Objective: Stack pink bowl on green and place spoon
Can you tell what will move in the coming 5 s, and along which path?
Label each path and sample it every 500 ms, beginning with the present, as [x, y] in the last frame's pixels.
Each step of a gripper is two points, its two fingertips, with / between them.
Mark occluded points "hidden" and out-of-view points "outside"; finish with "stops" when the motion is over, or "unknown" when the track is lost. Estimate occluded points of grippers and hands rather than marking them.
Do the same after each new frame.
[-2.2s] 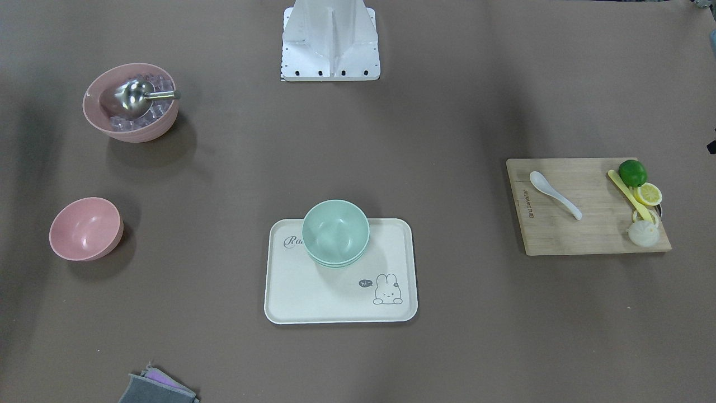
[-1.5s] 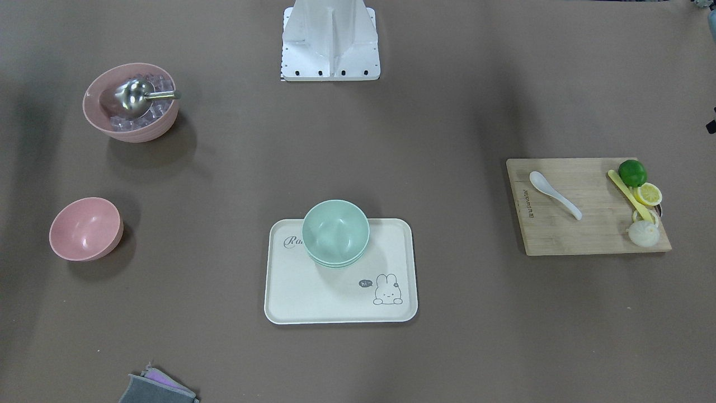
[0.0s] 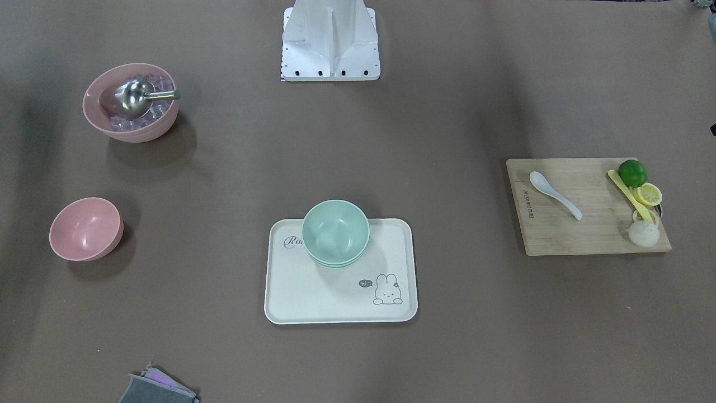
small empty pink bowl: [86, 228] [86, 228] [86, 228] [90, 228] [110, 232] [168, 235] [267, 229] [329, 226] [331, 227] stops
robot's left gripper: outside/[713, 133] outside/[715, 137] outside outside outside [715, 163]/[677, 167] [643, 178]/[610, 189] [621, 185]/[589, 197] [601, 185]/[571, 198] [581, 195]/[556, 209] [567, 201]/[551, 212]
robot's right gripper: outside [32, 201]/outside [80, 224]/[40, 225] [81, 232]/[55, 232] [73, 231]/[71, 231] [145, 235]/[142, 235] [258, 217]/[256, 217] [312, 224]/[310, 223] [321, 222]/[318, 221] [332, 223]/[310, 216] [340, 222]/[302, 210]

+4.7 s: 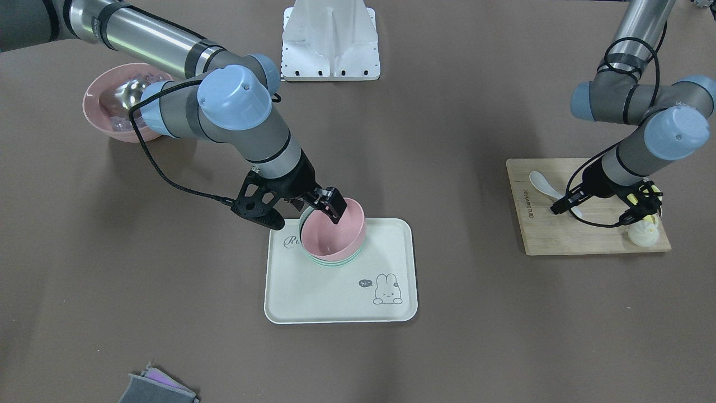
white spoon: [554, 194] [545, 191] [531, 188] [494, 191] [428, 197] [367, 203] [347, 224] [327, 244] [320, 240] [316, 232] [313, 226]
wooden cutting board: [587, 206] [576, 210] stops
lemon slices: [648, 194] [636, 197] stops
yellow plastic knife: [630, 195] [618, 198] stops
white garlic bulb: [643, 233] [632, 236] stops
robot's left gripper: [574, 198]/[553, 211] [560, 203]/[550, 209] [542, 200]/[540, 201] [509, 208]/[507, 209] [441, 215]/[438, 216] [375, 221]/[372, 222] [359, 228]/[356, 228] [366, 227]/[350, 231] [414, 225]/[377, 236] [547, 213]/[511, 215] [694, 182]/[653, 175]
robot's right gripper: [336, 223]/[306, 213] [340, 222]/[303, 210] [339, 222]/[302, 210] [293, 218]/[256, 208] [209, 225]/[172, 218] [145, 228]/[106, 225] [134, 228]/[95, 225] [134, 228]/[95, 225] [125, 230]/[85, 228] [63, 227]/[20, 229] outside

